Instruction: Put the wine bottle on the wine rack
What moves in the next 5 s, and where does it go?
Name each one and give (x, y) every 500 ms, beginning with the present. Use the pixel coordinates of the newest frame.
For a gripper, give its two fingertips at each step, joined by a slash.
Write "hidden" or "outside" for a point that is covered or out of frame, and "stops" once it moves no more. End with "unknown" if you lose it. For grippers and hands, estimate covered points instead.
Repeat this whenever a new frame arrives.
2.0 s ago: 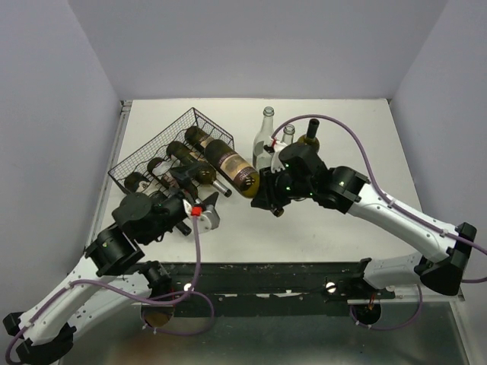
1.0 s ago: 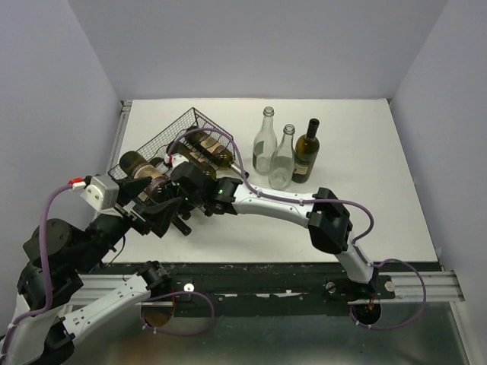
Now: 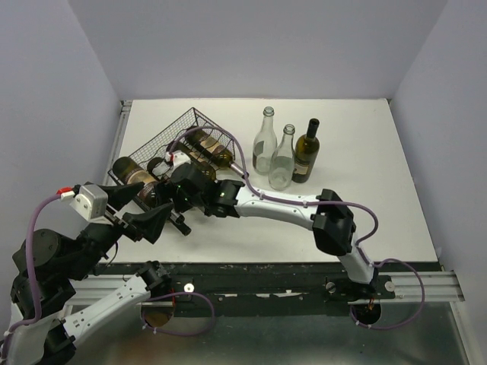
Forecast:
clear glass bottle: (282, 161) (282, 161) (282, 161) (282, 161) (282, 161) (281, 165) (267, 189) (257, 204) (252, 211) (249, 215) (243, 210)
robot's left gripper: (145, 183)/(172, 202) (164, 183)/(190, 202) (183, 183)/(206, 202) (188, 185)/(212, 204) (186, 184)/(210, 201) (184, 187)/(210, 195) (226, 198)/(243, 216) (239, 197)/(255, 216) (249, 198)/(262, 220) (254, 200)/(263, 223) (244, 190)/(253, 216)
robot's right gripper: (157, 208)/(178, 197) (217, 168)/(244, 162) (272, 145)/(303, 147) (274, 144)/(298, 144) (281, 138)/(292, 138) (280, 145)/(290, 144) (271, 158)/(280, 156) (259, 173)/(266, 170) (254, 179)/(260, 175) (255, 182)/(259, 176) (265, 183)/(277, 165)

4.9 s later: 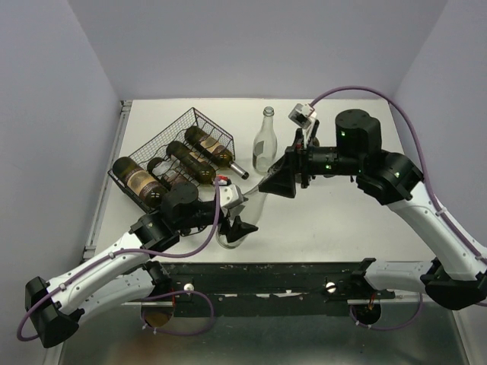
clear glass bottle: (245, 212) (233, 201) (232, 192) (233, 186) (234, 182) (235, 182) (239, 179) (248, 173) (232, 169) (197, 172) (175, 164)
robot's left gripper: (249, 199)/(258, 224) (235, 187)/(242, 215) (239, 180)/(238, 206) (245, 173)/(239, 196) (248, 171)/(241, 193) (246, 172)/(240, 195) (247, 169)/(242, 193) (241, 165)/(237, 185) (183, 149)/(210, 173) (150, 152)/(185, 174) (148, 160)/(179, 180)
robot's right gripper: (260, 187)/(269, 171) (276, 170)/(292, 154) (265, 184)/(283, 172) (261, 207)/(276, 196) (261, 215)/(275, 205) (264, 215)/(271, 209) (267, 212)/(274, 207) (277, 209)/(285, 205) (266, 203)/(274, 198) (224, 211)/(231, 205) (200, 198)/(208, 193)

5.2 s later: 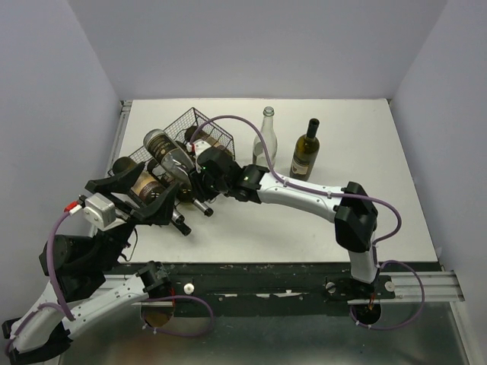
clear glass bottle: (171, 158) (164, 165) (165, 167) stops
green wine bottle with white label: (305, 155) (305, 155) (305, 155) (305, 155) (305, 155) (305, 155) (304, 155) (303, 157) (298, 173) (283, 191) (271, 203)
robot's left gripper: (145, 163)/(177, 181) (141, 166)/(172, 184) (141, 167)/(172, 186) (142, 168)/(173, 188) (169, 175)/(196, 195) (197, 197)/(220, 207) (191, 200)/(214, 208) (195, 202)/(217, 216) (218, 200)/(239, 217) (243, 196)/(262, 215) (255, 198)/(271, 219)
robot's right gripper: (192, 193)/(200, 188) (188, 195)/(195, 189) (179, 189)/(192, 180) (181, 175)/(202, 164) (248, 155)/(275, 150) (307, 141)/(337, 144) (304, 131)/(325, 133) (307, 127)/(316, 128) (304, 140)/(313, 140) (294, 158)/(301, 157) (285, 164)/(291, 163)

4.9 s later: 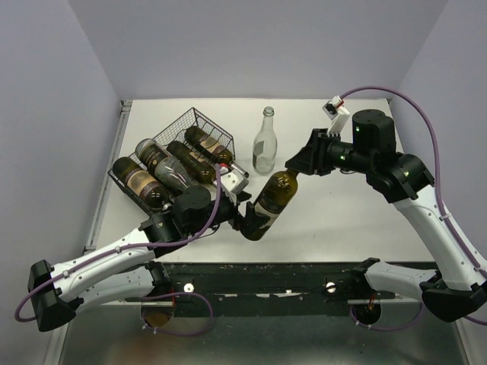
green wine bottle with white label: (272, 202) (266, 204) (258, 195) (253, 171) (260, 192) (262, 192) (265, 188) (265, 186) (265, 185) (264, 185) (265, 177)
robot's left gripper: (252, 196)/(270, 216) (261, 203)/(272, 222) (250, 191)/(262, 214) (237, 159)/(249, 184) (247, 172)/(248, 195) (256, 174)/(251, 196) (262, 167)/(257, 189) (262, 168)/(258, 190) (261, 165)/(257, 187) (258, 163)/(253, 185) (255, 155)/(253, 180)
robot's right gripper: (287, 163)/(293, 162) (284, 166)/(288, 164) (285, 173)/(297, 163) (303, 160)/(319, 149) (292, 167)/(311, 158) (287, 205)/(301, 192) (286, 216)/(297, 204) (284, 215)/(294, 206) (284, 213)/(297, 202) (288, 214)/(293, 210) (288, 206)/(294, 202)

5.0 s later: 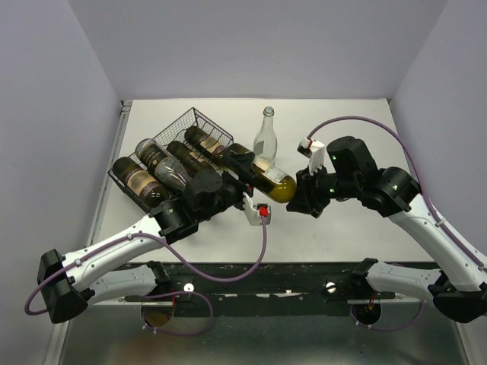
green wine bottle with white label: (265, 176) (257, 164) (219, 150) (198, 144) (193, 145) (190, 148) stops
clear glass bottle: (265, 145) (265, 145) (265, 145) (265, 145) (265, 145) (265, 145) (265, 145) (265, 145) (265, 145) (267, 145) (274, 167)
robot's left gripper: (254, 155)/(252, 179) (223, 151)/(233, 176) (159, 161)/(188, 181) (159, 180)/(185, 194) (159, 182)/(185, 196) (159, 184)/(185, 197) (159, 185)/(185, 198) (162, 186)/(188, 199) (164, 187)/(190, 200) (170, 186)/(197, 199) (199, 187)/(223, 203)
robot's right gripper: (288, 206)/(294, 201) (276, 193)/(282, 190) (231, 179)/(237, 176) (213, 169)/(219, 166) (206, 173)/(212, 170) (201, 172)/(215, 163) (220, 143)/(241, 134) (250, 126)/(278, 123) (257, 119)/(279, 118) (264, 116)/(274, 115) (274, 133)/(283, 132)

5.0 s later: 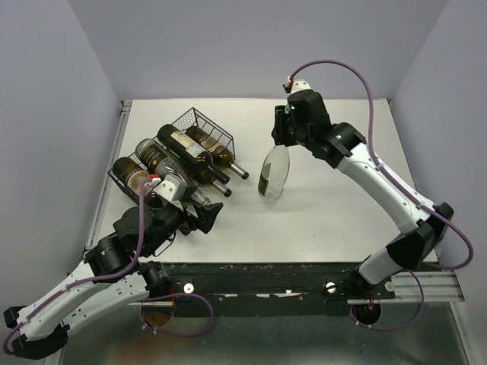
clear glass bottle: (275, 168) (273, 210) (270, 215) (265, 218) (259, 215) (242, 210) (247, 203) (251, 195) (253, 185) (256, 179) (256, 181)
robot's left gripper: (198, 187)/(222, 203) (243, 193)/(261, 211) (266, 203)/(279, 222) (277, 204)/(286, 225) (271, 202)/(280, 225) (250, 195)/(259, 222) (256, 185)/(260, 214) (262, 179)/(261, 206) (268, 172)/(264, 197) (271, 167)/(266, 193) (271, 169)/(265, 195)
robot's right gripper: (273, 133)/(283, 131) (271, 173)/(277, 169) (268, 181)/(272, 175) (265, 184)/(267, 176) (266, 188)/(271, 172) (278, 173)/(291, 157) (278, 187)/(294, 176) (278, 197)/(293, 187) (281, 210)/(293, 201) (281, 211)/(289, 205) (282, 213)/(289, 208)

